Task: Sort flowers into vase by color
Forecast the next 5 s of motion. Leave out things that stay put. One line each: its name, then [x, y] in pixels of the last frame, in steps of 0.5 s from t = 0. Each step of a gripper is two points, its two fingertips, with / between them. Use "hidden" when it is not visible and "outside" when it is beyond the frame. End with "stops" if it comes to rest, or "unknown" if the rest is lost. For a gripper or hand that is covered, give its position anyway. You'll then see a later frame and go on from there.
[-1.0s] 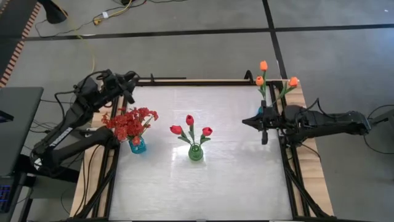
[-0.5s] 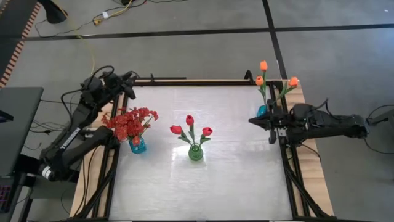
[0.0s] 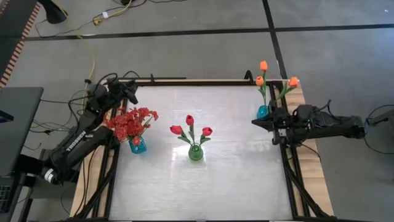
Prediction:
robot's left gripper: [134, 80]/[138, 82] [138, 91]/[141, 93] [142, 97]/[145, 99] [145, 99]/[148, 101] [146, 99]/[149, 102] [154, 110]/[156, 114] [151, 107]/[154, 111] stops
robot's right gripper: [251, 122]/[251, 122] [256, 124]/[256, 124] [257, 123]/[257, 123] [251, 128]/[251, 128] [248, 132]/[248, 131] [246, 133]/[246, 133] [246, 128]/[246, 128] stops

